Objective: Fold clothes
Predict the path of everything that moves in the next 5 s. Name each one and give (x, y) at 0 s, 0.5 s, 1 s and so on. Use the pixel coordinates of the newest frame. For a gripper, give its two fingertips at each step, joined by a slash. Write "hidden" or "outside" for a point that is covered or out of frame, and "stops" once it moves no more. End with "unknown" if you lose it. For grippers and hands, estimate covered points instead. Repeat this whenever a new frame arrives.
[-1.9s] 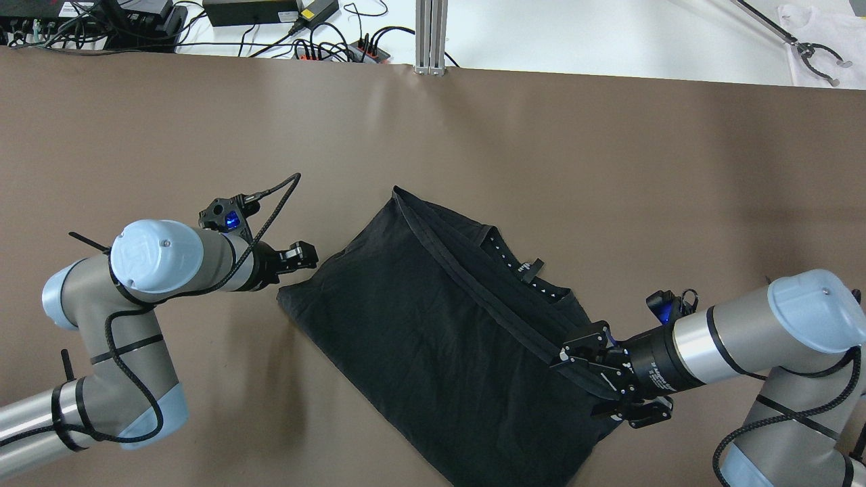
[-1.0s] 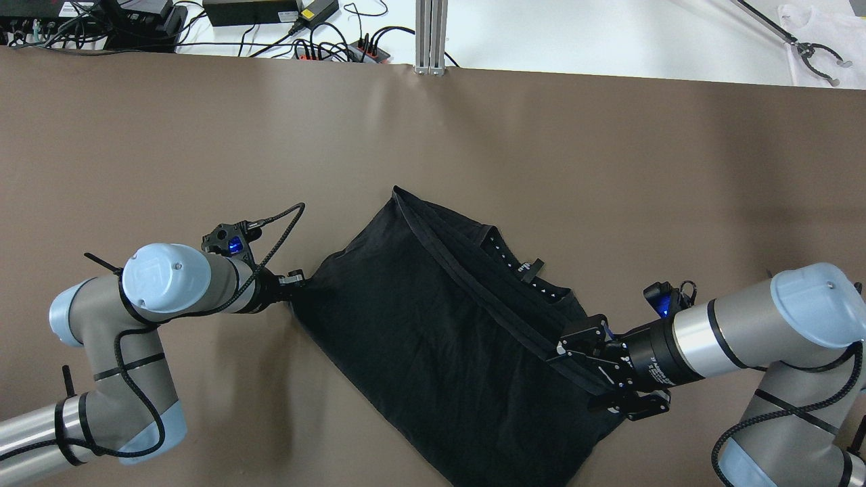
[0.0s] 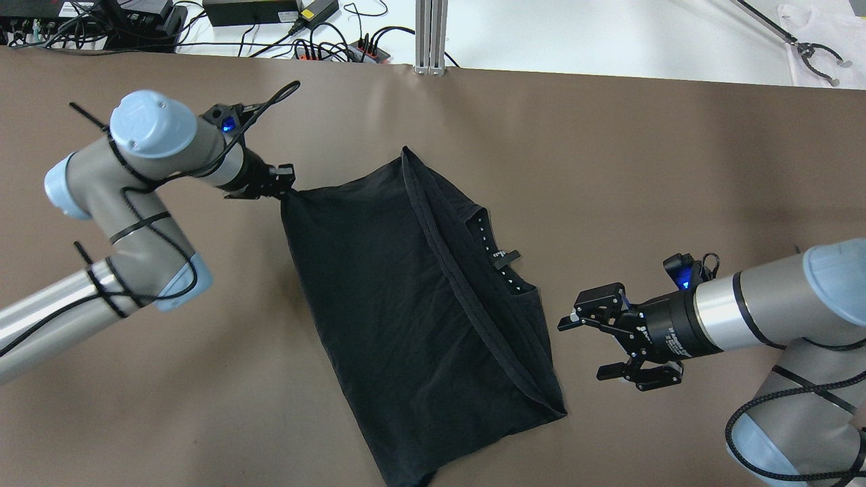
black T-shirt: (413, 311) (420, 274) (423, 265) (422, 268) (422, 268) (422, 268) (422, 268) (422, 268) (422, 268) (443, 296) (445, 299)
robot's left gripper: (327, 151)/(328, 151) (386, 110)/(387, 110) (397, 101)/(398, 100) (367, 99)/(400, 90) (335, 113)/(378, 100) (326, 117)/(369, 102) (315, 124)/(357, 107) (312, 127)/(353, 111) stops
robot's right gripper: (575, 292)/(610, 341) (581, 261)/(612, 307) (547, 268)/(580, 308) (498, 302)/(540, 324) (459, 369)/(497, 362) (457, 398)/(476, 390) (463, 400)/(480, 391) (473, 398)/(478, 395) (519, 418)/(519, 417) (538, 444)/(539, 444) (523, 433)/(559, 415)

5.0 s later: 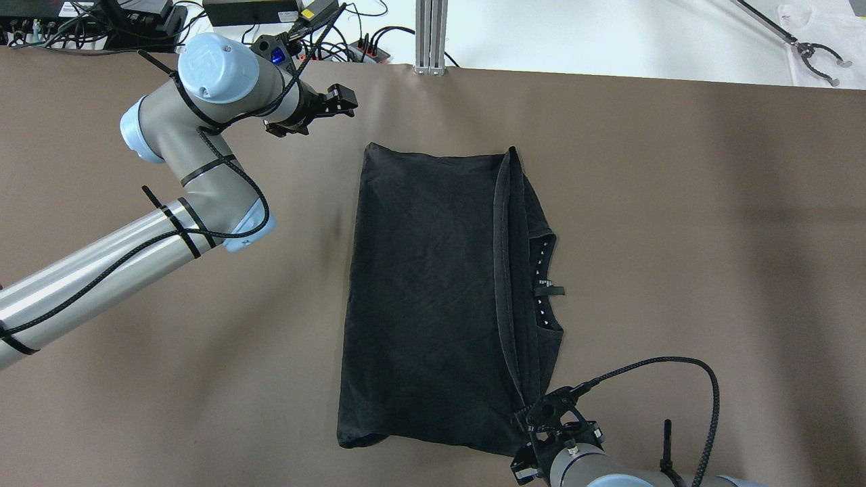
black T-shirt: (445, 299) (445, 299) (445, 299) (445, 299) (445, 299) (445, 299) (446, 300) (461, 302) (478, 304) stops
robot's right gripper: (523, 432)/(559, 415) (506, 403)/(554, 382) (518, 390)/(564, 368) (539, 379)/(584, 355) (543, 364)/(587, 339) (502, 353)/(548, 334) (520, 347)/(563, 326) (576, 334)/(617, 309) (587, 308)/(629, 283) (535, 281)/(579, 262) (551, 262)/(591, 242)

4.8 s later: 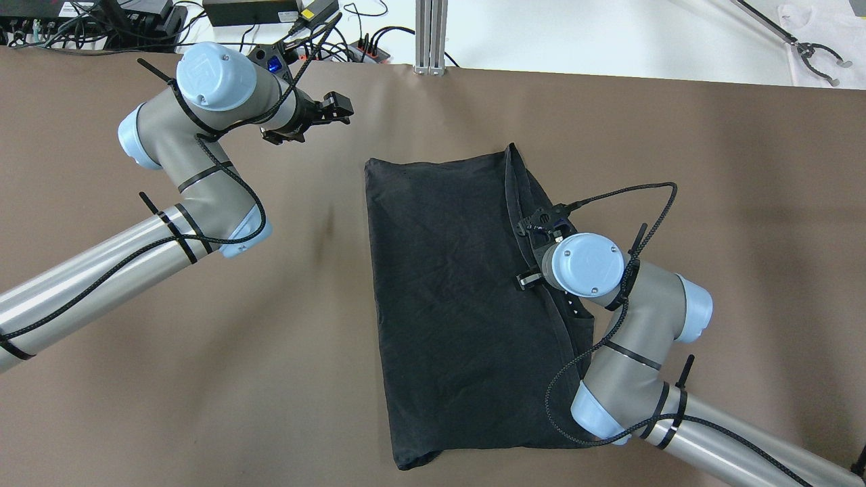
robot's left gripper: (308, 137)/(349, 120) (307, 138)/(348, 121) (307, 138)/(348, 121) (306, 139)/(347, 122) (306, 139)/(347, 122) (322, 146)/(363, 126) (338, 157)/(378, 135) (340, 159)/(380, 135) (342, 165)/(385, 141) (348, 176)/(392, 153) (348, 176)/(391, 153)
robot's right gripper: (533, 279)/(575, 262) (578, 239)/(618, 216) (557, 217)/(598, 198) (534, 208)/(574, 192) (555, 211)/(595, 194) (549, 209)/(595, 211) (546, 269)/(591, 293) (551, 348)/(596, 380) (557, 397)/(591, 419) (566, 416)/(600, 433) (571, 421)/(601, 436)

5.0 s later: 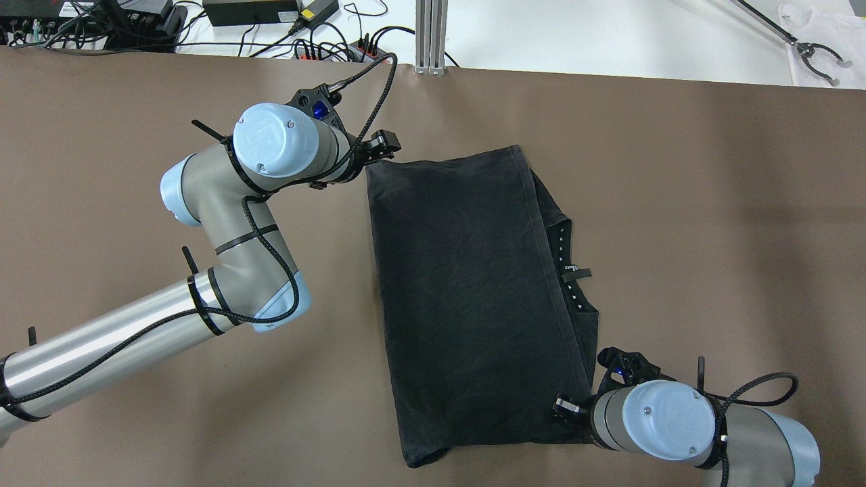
black T-shirt: (480, 303) (483, 306) (484, 309) (482, 310) (465, 317) (463, 322) (463, 322) (463, 322) (457, 329) (453, 333) (460, 298)
robot's left gripper: (348, 176)/(391, 153) (349, 176)/(392, 154) (351, 178)/(394, 156) (326, 269)/(369, 244) (317, 345)/(360, 319) (318, 431)/(361, 406) (336, 473)/(365, 455) (350, 472)/(361, 465) (335, 467)/(336, 467) (325, 414)/(326, 413) (365, 248)/(366, 247)
robot's right gripper: (571, 421)/(601, 436) (581, 426)/(592, 431) (576, 423)/(579, 425) (556, 428)/(558, 430) (526, 458)/(528, 460) (520, 463)/(522, 465) (519, 462)/(521, 463) (519, 461)/(521, 463) (518, 458)/(520, 460) (528, 426)/(529, 428) (543, 285)/(544, 287)

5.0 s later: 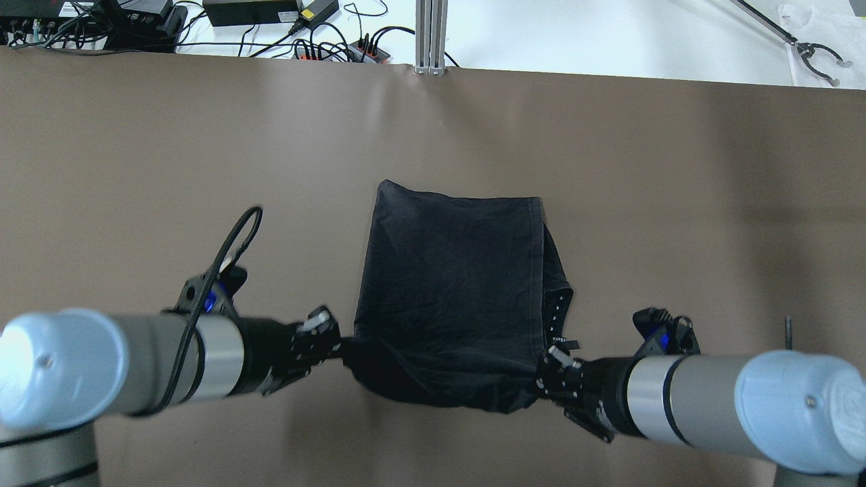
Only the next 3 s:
black T-shirt: (460, 298) (461, 273) (461, 258) (460, 251) stops
robot's left gripper: (365, 247)/(366, 246) (389, 169)/(390, 168) (385, 135)/(397, 124) (369, 132)/(404, 101) (303, 94)/(346, 73) (57, 54)/(117, 66) outside
robot's right gripper: (543, 284)/(544, 286) (534, 213)/(535, 214) (531, 154)/(551, 176) (534, 139)/(568, 170) (608, 156)/(652, 166) (802, 150)/(853, 134) outside

